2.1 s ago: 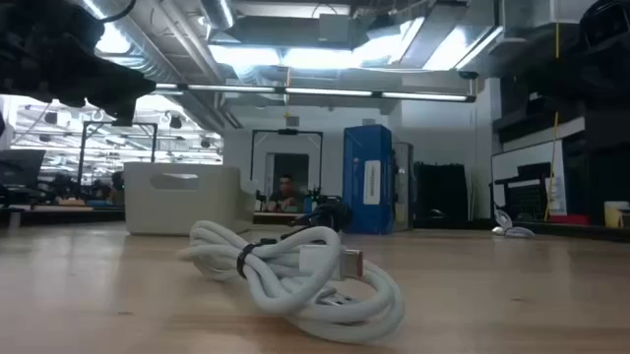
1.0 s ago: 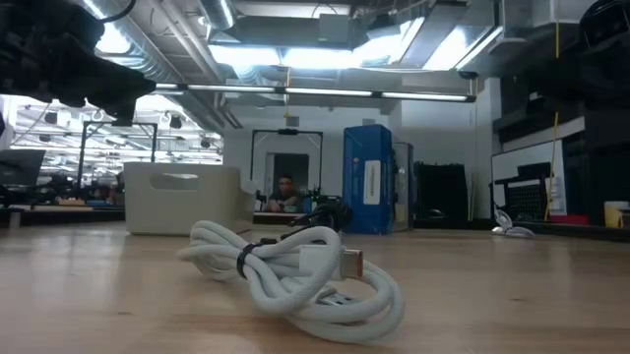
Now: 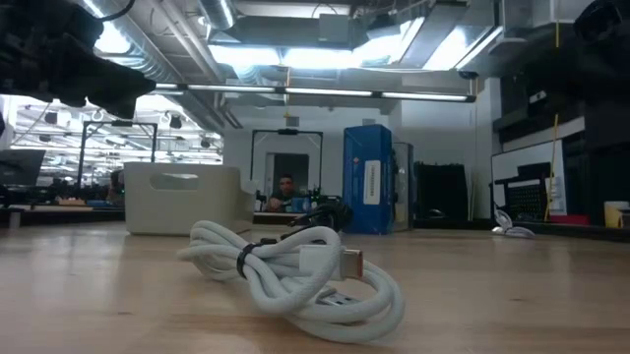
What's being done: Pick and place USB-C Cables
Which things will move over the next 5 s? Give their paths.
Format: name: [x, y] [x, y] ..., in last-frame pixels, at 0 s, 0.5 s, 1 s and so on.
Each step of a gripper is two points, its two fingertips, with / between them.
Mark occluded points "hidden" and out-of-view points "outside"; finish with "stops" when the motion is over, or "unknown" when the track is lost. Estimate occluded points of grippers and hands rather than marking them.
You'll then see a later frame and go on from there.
black coiled cable: hidden hidden hidden hidden hidden hidden hidden hidden hidden [158, 116] [179, 181]
robot's left gripper: [153, 85]/[143, 79] [158, 5]/outside [178, 2]/outside [250, 2]/outside [172, 40]/[167, 23] outside outside outside [46, 227]/[49, 227] [193, 77]/[196, 76] [202, 131]/[212, 130]
robot's right gripper: [545, 55]/[530, 64] outside outside [444, 62]/[448, 65] [451, 95]/[455, 98] stops

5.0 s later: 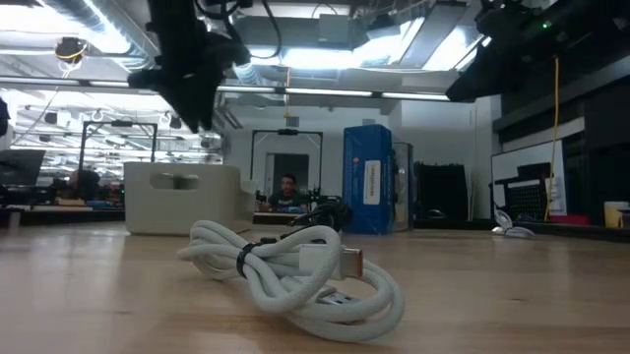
white coiled cable: [511, 226] [511, 226] [511, 226] [511, 226] [511, 226] [511, 226] [511, 226] [515, 227] [526, 228] [535, 228] [522, 206]
robot's left gripper: [202, 131]/[212, 130] [212, 129]/[223, 127] [212, 129]/[223, 127] [212, 129]/[223, 126] [216, 125]/[225, 125] [212, 114]/[220, 112] [205, 69]/[213, 65] [205, 64]/[213, 59] stops
robot's right gripper: [451, 95]/[454, 98] [457, 104]/[459, 107] [459, 107]/[462, 111] [470, 120]/[473, 124] [481, 133]/[487, 135] [468, 154]/[474, 155] [497, 193]/[507, 193] [503, 229]/[512, 227] [513, 241]/[522, 238] [536, 245]/[541, 243] [542, 230]/[542, 230]

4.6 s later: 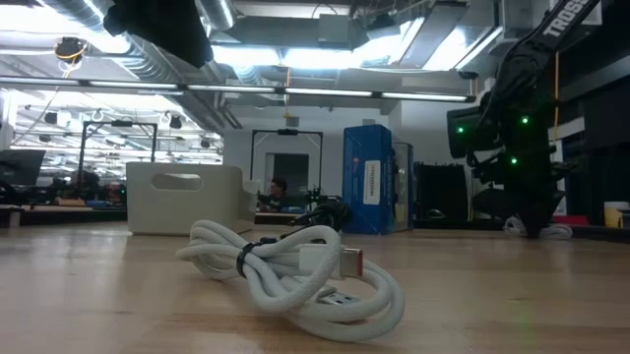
white coiled cable: [537, 228] [518, 201] [498, 173] [476, 144] [370, 74] [272, 91] hidden hidden hidden hidden hidden
robot's left gripper: [205, 64]/[213, 59] [206, 64]/[213, 59] [206, 63]/[213, 59] [206, 63]/[214, 59] [203, 52]/[209, 47] [198, 26]/[203, 20] [197, 27]/[203, 21] [197, 27]/[203, 21] [197, 28]/[202, 22] [198, 26]/[204, 20] [204, 27]/[210, 21]
robot's right gripper: [538, 245]/[539, 244] [533, 218]/[533, 218] [504, 178]/[504, 178] [467, 146]/[467, 146] [368, 76]/[368, 76] [257, 70]/[257, 70] [204, 98]/[206, 102] [204, 76]/[206, 85] [302, 107]/[303, 117] [483, 131]/[480, 134] outside

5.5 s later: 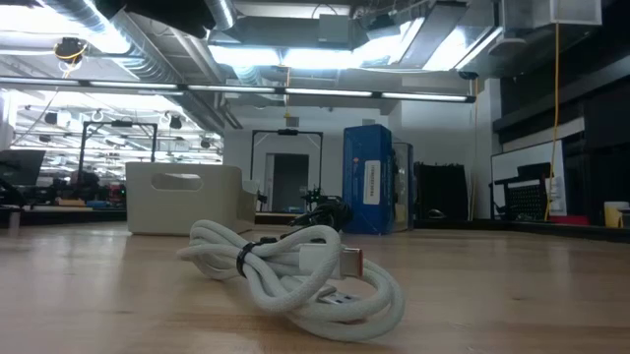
black coiled cable: hidden hidden hidden hidden hidden [492, 116] [436, 107] [343, 92] [250, 78] [217, 116] hidden
robot's right gripper: outside outside outside outside outside [517, 121]/[521, 122] [360, 126]/[363, 127] [301, 85]/[304, 87] [242, 71]/[244, 74] [211, 96]/[213, 100] [205, 84]/[213, 99]

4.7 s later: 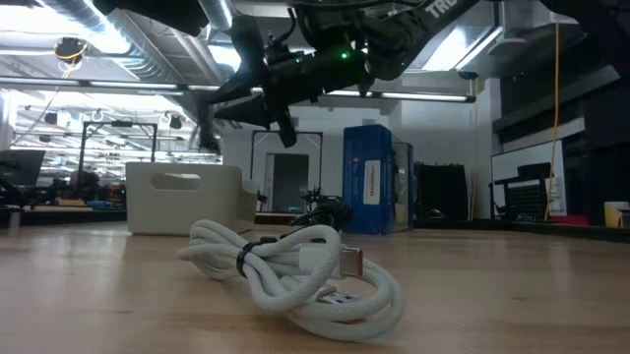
white braided cable with black tie: [293, 280] [293, 280] [293, 280] [293, 280] [293, 280] [293, 280] [293, 280] [274, 279] [255, 277] [233, 270] [205, 239]
robot's left gripper: [201, 30]/[208, 24] [200, 32]/[207, 25] [190, 16]/[194, 6] [199, 15]/[206, 5] [226, 56]/[235, 52] [322, 114]/[332, 108] [313, 173]/[323, 172] [260, 157]/[236, 156] [258, 264]/[216, 282] [173, 290]/[125, 305] [193, 265]/[184, 268]
robot's right gripper: [208, 95]/[215, 107] [198, 38]/[201, 58] [318, 129]/[326, 137] [545, 80]/[550, 79] [556, 120]/[562, 123] [553, 138]/[558, 140] [556, 141]/[561, 142] [558, 143]/[563, 144] [570, 155]/[574, 156] stops

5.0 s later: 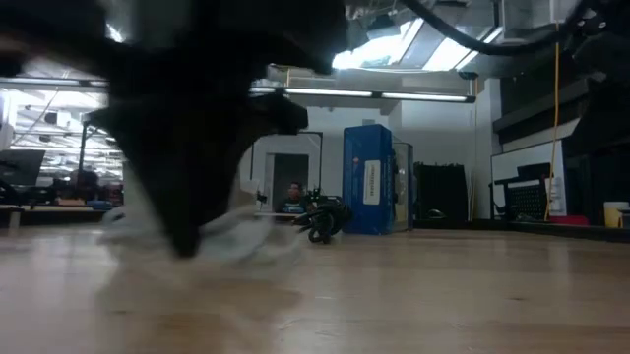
white braided cable with black tie: [205, 239] [271, 34] [232, 86] [215, 118] hidden hidden hidden hidden hidden hidden hidden
black coiled cable: [320, 222] [320, 222] [320, 222] [320, 222] [320, 222] [320, 222] [320, 222] [320, 222] [327, 227] [336, 222] [321, 137]
robot's left gripper: [193, 265]/[184, 268] [265, 41]/[266, 40] [235, 86]/[237, 86] [214, 134]/[222, 136] [231, 133]/[238, 133] [323, 110]/[332, 105] [338, 181]/[351, 179] [319, 206]/[333, 207] [321, 237]/[336, 238] [313, 256]/[319, 257] [343, 94]/[343, 94]

